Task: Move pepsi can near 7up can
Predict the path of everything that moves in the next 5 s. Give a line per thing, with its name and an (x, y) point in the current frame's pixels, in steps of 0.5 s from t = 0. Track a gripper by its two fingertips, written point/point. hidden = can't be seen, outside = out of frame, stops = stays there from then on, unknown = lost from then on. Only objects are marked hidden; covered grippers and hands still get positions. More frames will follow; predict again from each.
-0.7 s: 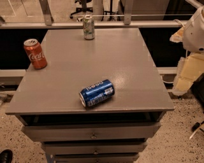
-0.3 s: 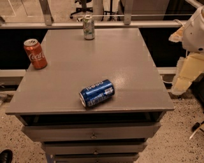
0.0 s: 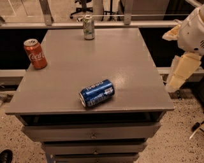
blue Pepsi can: (97, 93) (97, 93) (97, 93) (97, 93) (97, 93) (95, 91) (100, 83) (107, 74) (113, 65) (110, 59) (105, 48)
robot gripper with yellow fingers: (163, 37)/(170, 90) (136, 47)/(145, 96) (118, 57)/(128, 103) (106, 66)/(117, 110) (99, 70)/(109, 114) (98, 76)/(103, 102) (103, 71)/(106, 90) (111, 62)/(113, 80) (118, 53)/(119, 72) (116, 47)/(116, 66) (111, 37)/(110, 55)

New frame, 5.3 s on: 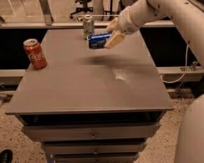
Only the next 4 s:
blue Pepsi can: (100, 40) (98, 39) (95, 39) (94, 39) (94, 37) (94, 37) (96, 38) stops
robot gripper with yellow fingers: (106, 30)/(106, 47) (102, 30)/(102, 46) (99, 30)/(99, 45) (98, 30)/(98, 46) (97, 29)/(97, 44) (97, 26)/(97, 44) (99, 18)/(98, 50) (100, 17)/(100, 51) (103, 16)/(101, 51)

